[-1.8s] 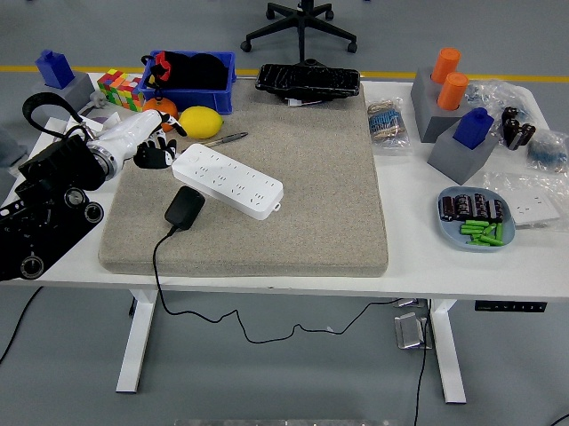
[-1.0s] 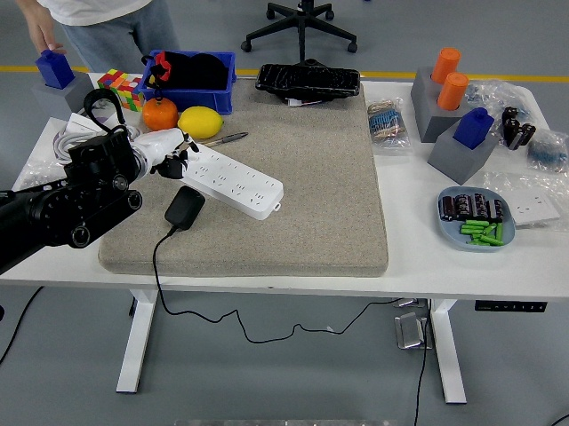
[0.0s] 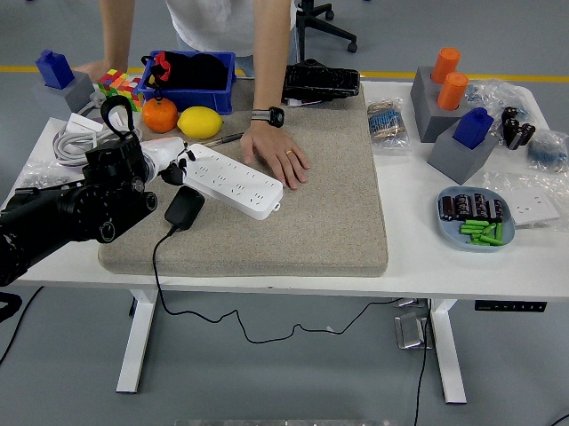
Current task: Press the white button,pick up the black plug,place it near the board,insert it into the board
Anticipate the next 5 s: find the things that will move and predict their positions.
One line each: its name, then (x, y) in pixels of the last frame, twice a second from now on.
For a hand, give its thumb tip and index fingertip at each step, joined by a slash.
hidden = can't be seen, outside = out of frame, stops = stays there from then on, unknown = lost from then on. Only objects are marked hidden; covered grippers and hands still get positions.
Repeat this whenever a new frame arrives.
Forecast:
black and white robot hand: (183, 162)/(194, 160) (184, 162)/(195, 161) (183, 143)/(195, 139) (176, 140)/(183, 121) (189, 161)/(177, 137) (194, 190)/(171, 165) (199, 209)/(170, 177) (206, 216)/(177, 179) (206, 218)/(182, 182) (205, 217)/(184, 188) (207, 214)/(186, 185)

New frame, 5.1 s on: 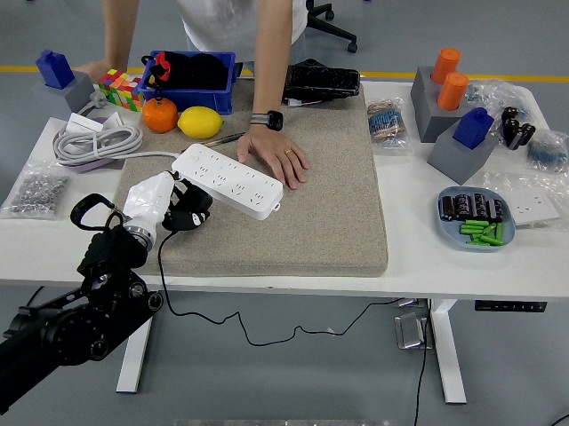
black plug: (192, 204) (200, 192) (209, 176) (214, 175) (215, 178) (212, 178) stops
black and white robot hand: (208, 214)/(186, 185) (215, 201)/(196, 171) (224, 185)/(204, 156) (230, 184)/(211, 154) (230, 188)/(211, 157) (227, 187)/(210, 157) (225, 190)/(207, 161) (227, 190)/(209, 160) (232, 191)/(215, 153) (251, 165)/(218, 123) (241, 180)/(220, 132)

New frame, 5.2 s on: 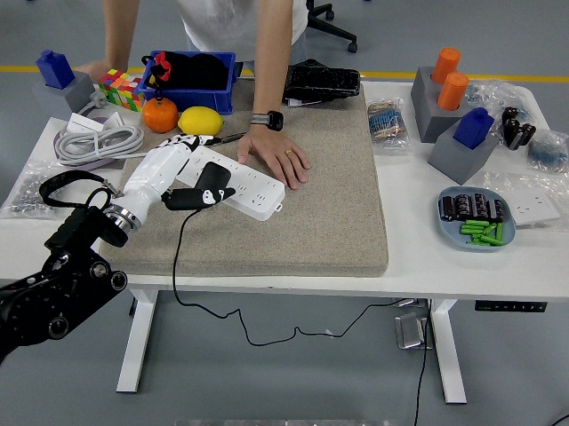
black and white robot hand: (234, 191)/(220, 140) (229, 210)/(210, 165) (230, 213)/(210, 167) (232, 215)/(213, 169) (236, 214)/(218, 168) (243, 203)/(225, 157) (234, 162)/(212, 114) (172, 117)/(137, 76) (108, 94)/(77, 70) (72, 80)/(44, 65) (59, 76)/(30, 58)
human hand on the left: (104, 77)/(78, 78) (104, 77)/(78, 78) (104, 77)/(78, 78) (104, 77)/(78, 78) (104, 77)/(78, 78) (104, 77)/(78, 78) (99, 69)/(77, 70) (81, 35)/(72, 40) outside outside outside
human hand on the right: (242, 163)/(284, 185) (242, 163)/(284, 185) (242, 163)/(284, 185) (242, 163)/(284, 185) (242, 163)/(284, 185) (242, 163)/(284, 185) (232, 135)/(271, 158) (191, 23)/(219, 48) outside outside outside

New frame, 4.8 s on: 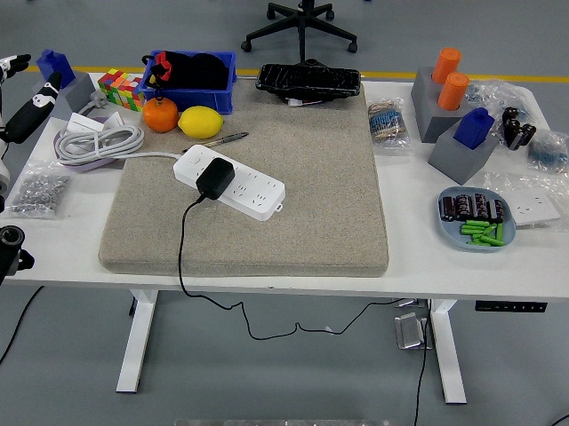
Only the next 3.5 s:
black and white robot hand: (58, 75)/(29, 58) (61, 77)/(32, 59) (61, 78)/(32, 60) (62, 80)/(34, 62) (69, 86)/(41, 69) (73, 98)/(48, 83) (76, 108)/(52, 94) (80, 118)/(57, 104)

